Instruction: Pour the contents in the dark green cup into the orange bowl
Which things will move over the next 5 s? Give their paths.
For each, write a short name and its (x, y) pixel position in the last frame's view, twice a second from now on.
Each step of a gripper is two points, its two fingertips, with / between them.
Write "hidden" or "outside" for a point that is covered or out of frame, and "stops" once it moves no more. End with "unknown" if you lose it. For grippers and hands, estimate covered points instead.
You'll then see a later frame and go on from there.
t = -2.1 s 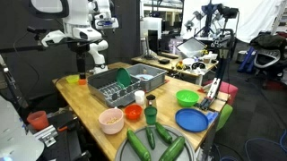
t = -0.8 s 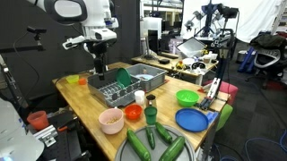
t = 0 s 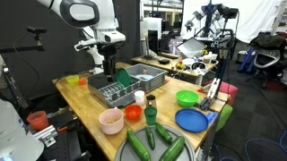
gripper: (112, 81)/(114, 74) (112, 81)/(114, 74) (112, 81)/(114, 74) (113, 80)/(116, 73) (118, 74)/(121, 67) (117, 75)/(120, 68) (119, 76)/(123, 69) (119, 76)/(123, 69) (119, 77)/(124, 69) (124, 85)/(131, 76) (134, 95)/(142, 87)

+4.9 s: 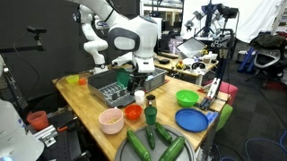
gripper: (133, 95)/(142, 86) (134, 95)/(143, 86) (138, 100)/(147, 91) (149, 106)/(159, 97) (149, 112)/(159, 104) (146, 114)/(156, 106) (145, 115)/(156, 107) (147, 117)/(157, 109) (147, 119)/(157, 111) stops

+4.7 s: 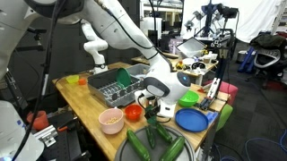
dark green cup: (151, 115) (151, 115) (151, 114) (151, 114) (151, 113) (151, 113) (152, 111) (151, 109) (149, 107) (143, 107) (142, 105)
gripper: (148, 119)/(158, 112) (147, 121)/(158, 113) (147, 121)/(157, 114) (147, 120)/(157, 113) (148, 119)/(156, 112) (148, 118)/(155, 113) (149, 118)/(156, 113) (150, 114)/(157, 109) (145, 112)/(153, 107) (140, 111)/(149, 107) (138, 109)/(147, 105)

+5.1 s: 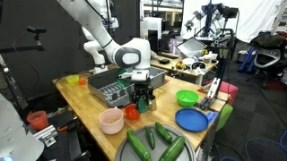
dark green cup: (142, 104) (142, 104) (140, 103) (137, 104) (135, 105) (134, 105) (134, 103) (133, 102) stops
gripper: (138, 109)/(147, 105) (138, 109)/(147, 105) (137, 108)/(146, 104) (132, 108)/(140, 105) (132, 108)/(140, 105) (131, 107)/(140, 105) (130, 105)/(139, 103) (130, 104)/(139, 103) (129, 103)/(138, 103) stops

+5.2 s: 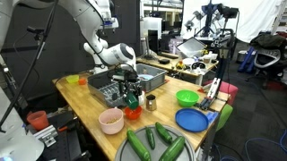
dark green cup: (132, 101) (133, 99) (134, 98) (136, 97) (139, 96) (138, 95) (137, 94) (136, 94) (139, 100) (141, 100) (143, 98)
gripper: (128, 102)/(137, 102) (129, 99)/(139, 100) (131, 97)/(141, 97) (132, 97)/(142, 97) (135, 96)/(145, 96) (135, 95)/(145, 95) (133, 94)/(143, 94) (133, 93)/(143, 94) (137, 102)/(146, 101) (138, 103)/(146, 100) (139, 101)/(148, 96)

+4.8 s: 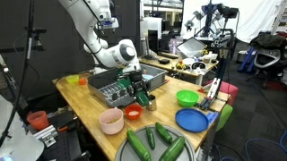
dark green cup: (142, 98) (144, 97) (144, 96) (143, 97) (149, 101) (152, 102) (156, 102) (159, 102) (162, 106) (164, 111) (163, 112)
gripper: (139, 102)/(147, 98) (140, 101)/(149, 95) (141, 100)/(149, 94) (140, 101)/(149, 95) (145, 105)/(154, 101) (150, 103)/(160, 100) (156, 104)/(166, 102) (156, 104)/(166, 101) (157, 108)/(168, 107) (159, 112)/(169, 113) (158, 113)/(170, 113)

